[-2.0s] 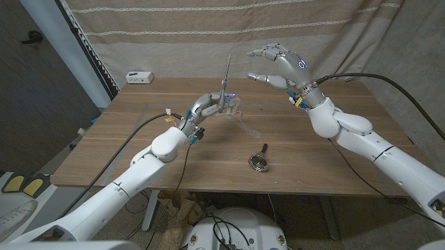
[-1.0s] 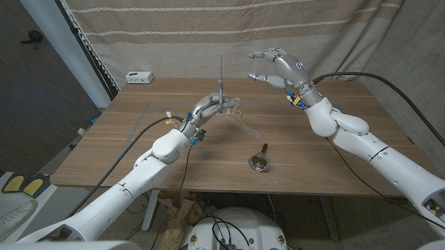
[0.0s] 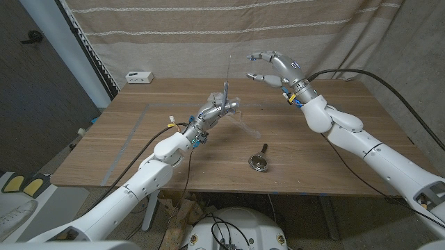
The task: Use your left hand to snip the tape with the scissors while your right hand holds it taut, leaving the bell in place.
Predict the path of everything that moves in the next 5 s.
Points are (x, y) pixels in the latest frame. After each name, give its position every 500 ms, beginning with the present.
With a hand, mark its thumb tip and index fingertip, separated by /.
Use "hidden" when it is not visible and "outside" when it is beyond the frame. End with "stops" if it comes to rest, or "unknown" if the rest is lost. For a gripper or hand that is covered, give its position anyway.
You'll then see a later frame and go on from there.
grey-handled scissors: (225, 91) (219, 91) (214, 93) (210, 97) (207, 102) (207, 107) (205, 110) (201, 112) (199, 114) stops
left robot hand: (237, 104)/(233, 102) (232, 106)/(228, 103) (229, 107)/(226, 107) (225, 109)/(225, 112) (221, 112)/(222, 119) (218, 115)/(220, 122) (215, 115)/(216, 125) (211, 114)/(213, 129) (209, 113)/(210, 131) (208, 112)/(208, 133) (207, 112)/(206, 134)
right robot hand: (247, 75)/(248, 57) (249, 74)/(251, 57) (251, 75)/(252, 59) stops

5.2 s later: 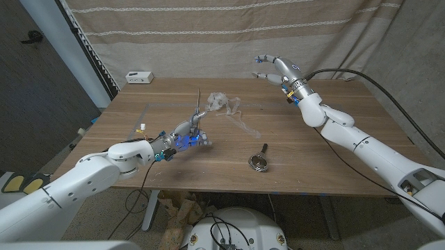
right robot hand: (252, 74)/(255, 58) (253, 74)/(255, 59) (253, 75)/(254, 59) (252, 76)/(253, 60) (252, 75)/(254, 60) (253, 74)/(255, 59) (253, 76)/(255, 61) (248, 82)/(250, 65) (242, 87)/(245, 68) (236, 92)/(240, 71) (231, 95)/(235, 74)

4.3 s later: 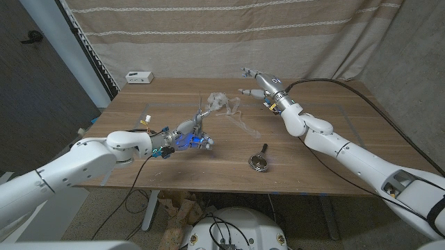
right robot hand: (238, 90)/(242, 69) (233, 94)/(237, 73) (227, 97)/(232, 76) (222, 100)/(224, 80) (218, 101)/(220, 82) (217, 102)/(219, 83) (216, 102)/(218, 86) (217, 101)/(220, 83) (218, 101)/(220, 83) (218, 101)/(219, 83) (221, 100)/(222, 86)

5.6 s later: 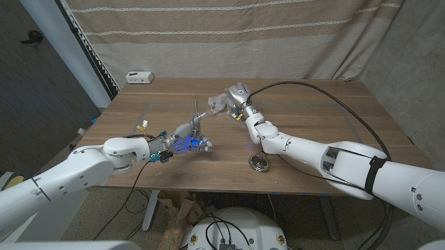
grey-handled scissors: (196, 122) (197, 121) (198, 121) (199, 120) (199, 120) (200, 120) (201, 119) (204, 118) (207, 119) (210, 119) (212, 119)
crumpled translucent tape: (227, 108) (232, 100) (240, 90) (247, 84) (246, 83) (244, 84) (245, 83) (247, 83) (245, 85) (243, 86) (242, 89)
left robot hand: (206, 113)/(206, 138) (207, 112)/(207, 138) (208, 112)/(208, 138) (209, 111)/(208, 138) (209, 110)/(208, 137) (210, 110)/(209, 137) (211, 109)/(210, 137) (213, 109)/(212, 136) (215, 109)/(214, 137) (217, 110)/(216, 137) (218, 109)/(217, 137)
right robot hand: (224, 99)/(225, 90) (236, 91)/(238, 81) (250, 82)/(253, 72) (258, 75)/(259, 66) (258, 73)/(259, 65) (255, 76)/(258, 67) (256, 75)/(259, 66) (258, 73)/(259, 64) (258, 74)/(256, 65) (259, 75)/(253, 65) (258, 77)/(252, 68)

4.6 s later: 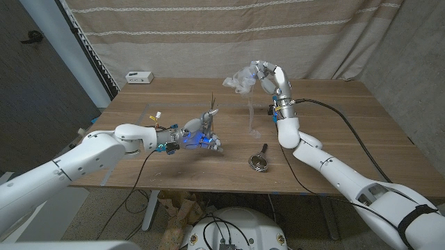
crumpled translucent tape: (243, 87) (242, 89) (242, 91) (241, 93) (240, 95) (239, 95) stops
right robot hand: (259, 75)/(252, 65) (258, 77)/(252, 68) (257, 80)/(251, 71) (255, 82)/(249, 74) (253, 84)/(248, 75) (252, 85)/(247, 76) stops

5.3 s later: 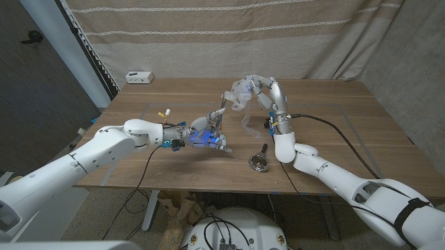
left robot hand: (225, 109)/(223, 137) (226, 110)/(224, 137) (227, 110)/(225, 138) (227, 111)/(225, 138) (228, 110)/(226, 138) (228, 109)/(227, 138) (228, 109)/(228, 137) (230, 111)/(228, 137) (233, 117)/(229, 137) (233, 119)/(229, 136) (233, 122)/(229, 134)

